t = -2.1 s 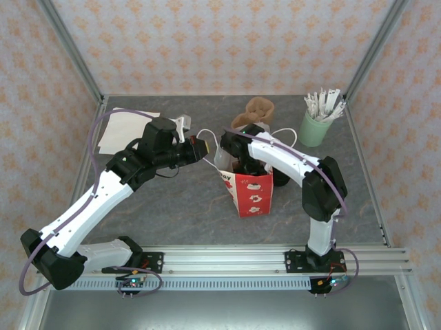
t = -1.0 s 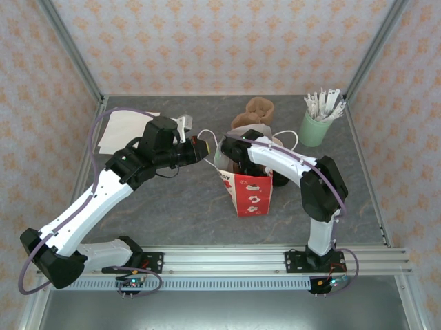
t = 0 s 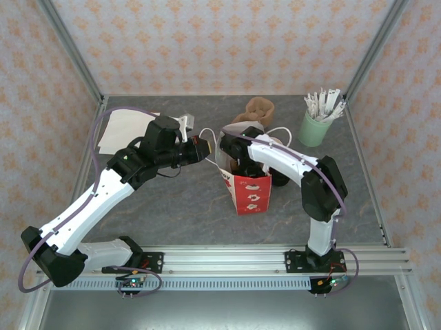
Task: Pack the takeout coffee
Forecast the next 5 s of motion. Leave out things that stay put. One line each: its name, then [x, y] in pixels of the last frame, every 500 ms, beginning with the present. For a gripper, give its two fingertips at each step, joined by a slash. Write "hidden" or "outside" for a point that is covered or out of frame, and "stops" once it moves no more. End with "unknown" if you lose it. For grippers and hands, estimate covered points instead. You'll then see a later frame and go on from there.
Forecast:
coffee cup with black lid: hidden [245, 169] [243, 170] [239, 166] [241, 162] [246, 164] [249, 152] [252, 146] [248, 157] [246, 161] [246, 160]
robot's left gripper: [209, 147]/[209, 147] [209, 146]/[209, 146] [210, 146]/[210, 146] [207, 146]/[210, 145] [195, 142]/[207, 140] [182, 137]/[197, 137] [173, 133]/[199, 144] [199, 132]/[214, 164] [236, 140]/[241, 175] [243, 142]/[247, 173] [242, 146]/[246, 170]
robot's right gripper: [240, 195]/[260, 191] [238, 179]/[259, 175] [234, 162]/[256, 161] [227, 161]/[248, 161] [229, 157]/[251, 157] [237, 159]/[259, 158] [238, 147]/[261, 147] [246, 150]/[268, 152] [241, 162]/[261, 165] [240, 167]/[260, 172] [240, 166]/[259, 171]

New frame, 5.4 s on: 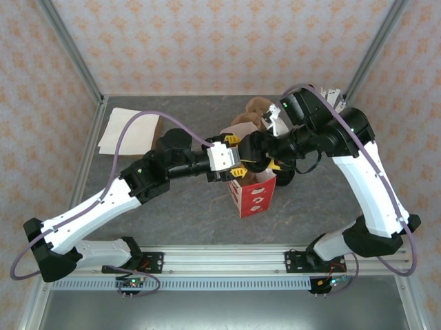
coffee cup with black lid: [245, 159] [245, 155] [245, 152] [246, 156] [247, 159] [248, 164] [250, 169] [250, 174] [249, 173] [246, 168] [244, 171]
robot's left gripper: [241, 143]/[246, 165] [237, 137]/[244, 157] [237, 137]/[244, 157] [237, 137]/[245, 158] [221, 130]/[235, 162] [178, 122]/[202, 127] [209, 134]/[222, 129] [222, 141]/[227, 139] [225, 142]/[226, 142] stops
robot's right gripper: [239, 158]/[261, 164] [240, 150]/[264, 158] [235, 145]/[258, 153] [237, 146]/[257, 153] [246, 150]/[268, 155] [240, 159]/[263, 160] [240, 163]/[263, 163] [241, 168]/[264, 167] [241, 173]/[264, 172] [236, 158]/[259, 156] [234, 163]/[257, 161]

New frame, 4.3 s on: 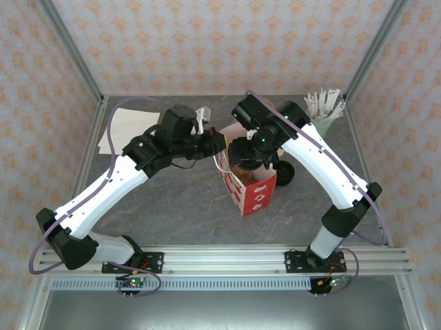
coffee cup with black lid: [247, 166] [245, 170] [247, 168] [248, 167] [246, 165] [241, 162] [245, 169] [248, 175] [249, 179] [251, 184] [252, 186]
robot's right gripper: [236, 161]/[260, 159] [235, 162]/[258, 160] [241, 161]/[264, 158] [238, 162]/[260, 158] [240, 161]/[262, 157] [232, 156]/[255, 152] [237, 164]/[259, 159] [243, 175]/[266, 171] [246, 184]/[268, 182] [245, 189]/[267, 188] [246, 194]/[267, 193]

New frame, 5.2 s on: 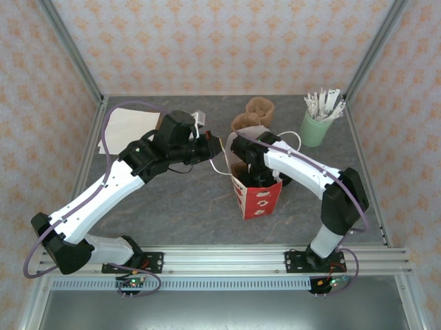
robot's left gripper: [221, 146]/[221, 146] [221, 147]/[221, 146] [221, 147]/[221, 147] [220, 147]/[221, 147] [220, 147]/[221, 147] [220, 147]/[221, 147] [222, 146]/[222, 146] [222, 146]/[222, 146] [217, 149]/[224, 146] [207, 144]/[220, 137] [198, 125]/[212, 115]
robot's right gripper: [246, 195]/[267, 194] [246, 199]/[267, 197] [246, 200]/[266, 198] [246, 200]/[266, 198] [244, 199]/[267, 196] [243, 197]/[268, 194] [241, 191]/[266, 189] [241, 188]/[266, 186] [237, 189]/[263, 187] stops

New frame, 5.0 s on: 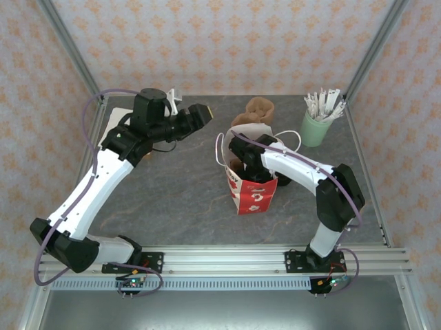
red and white paper bag: [251, 169] [251, 169] [251, 169] [248, 168] [249, 170] [248, 171] [243, 171] [238, 172] stops
robot's left gripper: [198, 124]/[212, 115] [213, 139]/[225, 134] [219, 141]/[226, 139] [222, 142]/[224, 141] [222, 144]/[222, 144] [218, 144]/[218, 144] [215, 144]/[215, 144] [211, 146]/[211, 146] [202, 142]/[213, 138] [153, 125]/[173, 119] [127, 140]/[150, 131]
robot's right gripper: [238, 191]/[263, 189] [238, 191]/[263, 189] [237, 191]/[263, 189] [235, 187]/[261, 185] [233, 175]/[259, 173] [232, 161]/[258, 160] [230, 155]/[258, 154] [237, 130]/[264, 132] [291, 112]/[317, 121] [323, 122]/[345, 130] [315, 110]/[332, 114]

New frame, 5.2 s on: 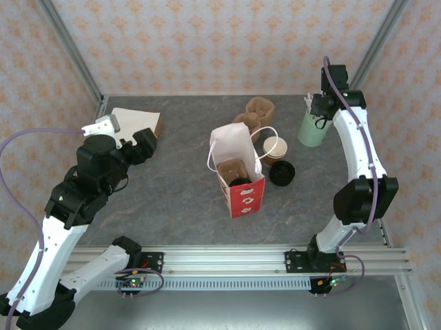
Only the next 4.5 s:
white wrapped straw: hidden hidden hidden [305, 107] [266, 126] [248, 140] [230, 155] [227, 160] stops
robot's left gripper: [125, 140]/[149, 131] [124, 140]/[148, 130] [123, 140]/[148, 130] [125, 143]/[150, 133] [125, 144]/[150, 134] [125, 146]/[150, 136] [126, 147]/[151, 137] [133, 143]/[159, 134] [137, 141]/[157, 139] [139, 146]/[155, 150]
robot's right gripper: [319, 108]/[331, 111] [325, 106]/[327, 107] [342, 98]/[344, 99] [334, 97]/[335, 98] [275, 130]/[276, 130] [242, 138]/[243, 138] [224, 138]/[235, 135] [259, 114]/[281, 110] [293, 129]/[326, 128] [299, 134]/[333, 134]

